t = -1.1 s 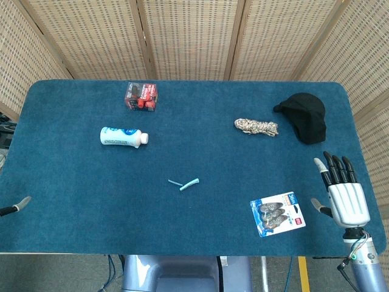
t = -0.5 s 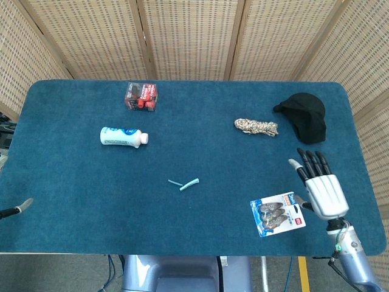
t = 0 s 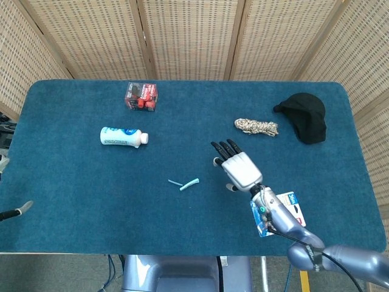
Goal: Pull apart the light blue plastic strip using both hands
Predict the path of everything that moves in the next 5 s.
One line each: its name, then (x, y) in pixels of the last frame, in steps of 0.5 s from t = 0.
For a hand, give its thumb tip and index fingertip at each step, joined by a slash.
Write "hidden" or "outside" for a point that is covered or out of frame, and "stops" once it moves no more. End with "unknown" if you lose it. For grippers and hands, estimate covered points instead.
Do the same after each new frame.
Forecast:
long light blue plastic strip: (189, 184) (189, 184) (189, 184) (189, 184) (190, 186) (189, 187) (190, 182) (195, 177) stops
short light blue plastic strip: (175, 182) (175, 182) (175, 182) (175, 182) (176, 183) (176, 184) (177, 180) (181, 173) stops
left robot hand: (32, 201)/(9, 159) (32, 201)/(8, 159) (33, 201)/(10, 158) (34, 201)/(11, 158) (34, 201)/(11, 158) (35, 202)/(14, 159) (46, 194)/(31, 150) (78, 175)/(77, 133) (119, 170)/(131, 135) (149, 176)/(160, 152) (167, 175)/(174, 160)
right robot hand: (227, 185)/(215, 165) (207, 185)/(198, 173) (201, 186)/(194, 176) (198, 185)/(192, 178) (196, 185)/(192, 180) (195, 185)/(192, 181) (196, 181)/(194, 177) (201, 176)/(199, 172) stops

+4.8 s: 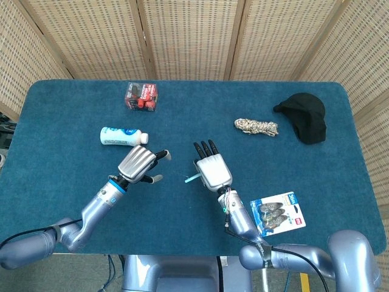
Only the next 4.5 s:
long light blue plastic strip: (194, 177) (194, 177) (196, 174) (197, 174) (197, 173) (197, 172) (204, 170) stops
short light blue plastic strip: (181, 173) (180, 173) (183, 171) (183, 170) (183, 168) (182, 167) (157, 157) (122, 160) (118, 161) (118, 161)
left robot hand: (162, 176)/(170, 158) (173, 173)/(179, 163) (180, 175)/(184, 166) (182, 172)/(184, 167) (183, 169)/(183, 166) (181, 168)/(182, 165) (155, 159)/(155, 156) (114, 158)/(120, 133) (74, 161)/(67, 118) (38, 178)/(14, 134)
right robot hand: (201, 176)/(199, 172) (200, 176)/(199, 172) (203, 174)/(201, 170) (203, 174)/(202, 169) (204, 173)/(202, 169) (205, 172)/(203, 168) (211, 170)/(209, 166) (214, 175)/(206, 143) (243, 169)/(236, 130) (294, 181)/(293, 140)

